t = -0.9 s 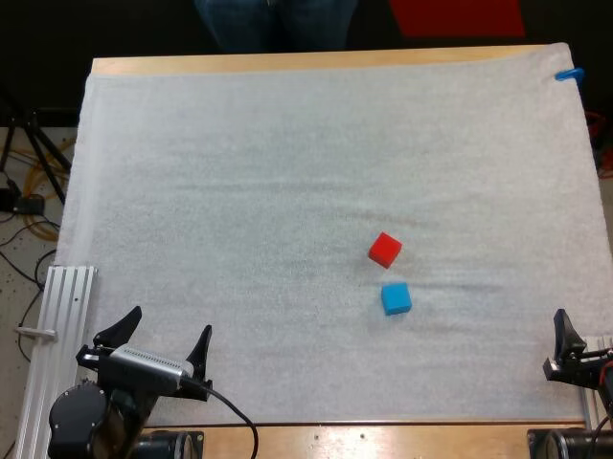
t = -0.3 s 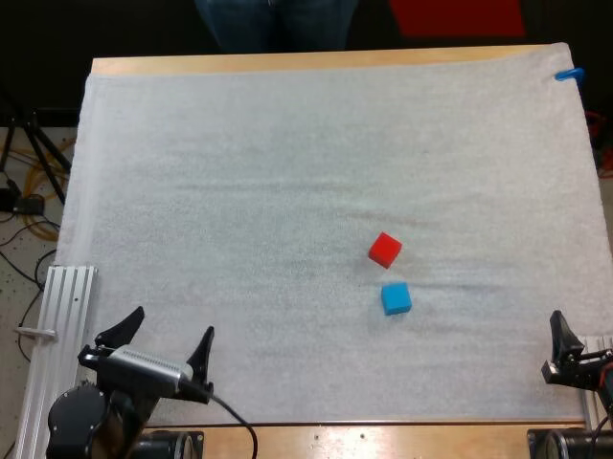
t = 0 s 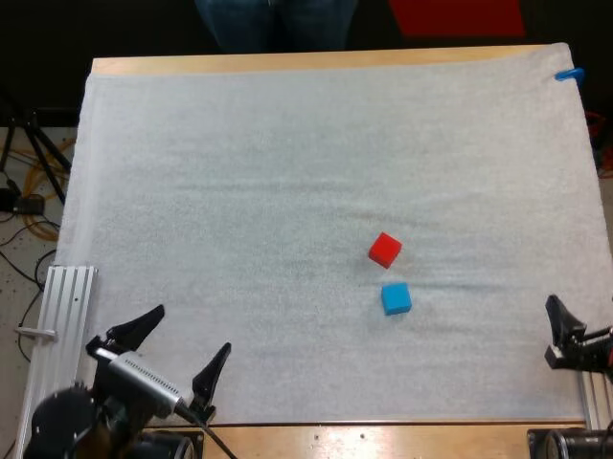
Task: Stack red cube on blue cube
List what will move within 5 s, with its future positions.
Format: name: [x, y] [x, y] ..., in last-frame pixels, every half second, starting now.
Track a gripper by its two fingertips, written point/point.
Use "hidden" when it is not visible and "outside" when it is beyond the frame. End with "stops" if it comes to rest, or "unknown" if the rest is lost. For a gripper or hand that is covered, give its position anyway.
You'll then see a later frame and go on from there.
robot's left gripper: [163, 316]/[222, 348] [226, 305]/[269, 357] [239, 305]/[280, 356] stops
robot's right gripper: [552, 304]/outside [539, 263]/[603, 233] [455, 252]/[499, 210] [397, 226]/[431, 188] [378, 250]/[406, 215] [378, 261]/[402, 232] [381, 240]/[396, 223] [396, 228]/[415, 209] [385, 275]/[402, 255] [384, 295]/[403, 277] [391, 294]/[412, 279]

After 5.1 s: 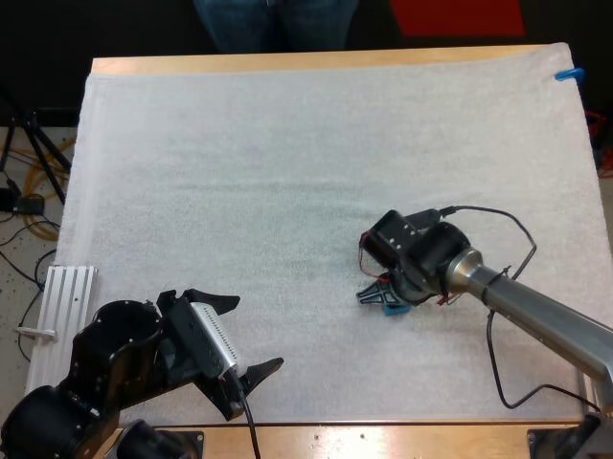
robot's left gripper: [239, 305]/[280, 356] [239, 305]/[280, 357] [239, 305]/[280, 357] [246, 292]/[287, 342] [182, 207]/[238, 226] [123, 213]/[189, 226] [112, 281]/[186, 303] [124, 345]/[196, 368] [130, 345]/[199, 366] [147, 323]/[208, 338] [147, 318]/[209, 333]
robot's right gripper: [393, 292]/[414, 278] [388, 296]/[413, 280] [383, 291]/[418, 269] [407, 247]/[447, 222] [497, 182]/[544, 166] [566, 174]/outside [585, 254]/outside [594, 306]/outside [587, 309]/outside [569, 308]/outside [564, 316]/outside

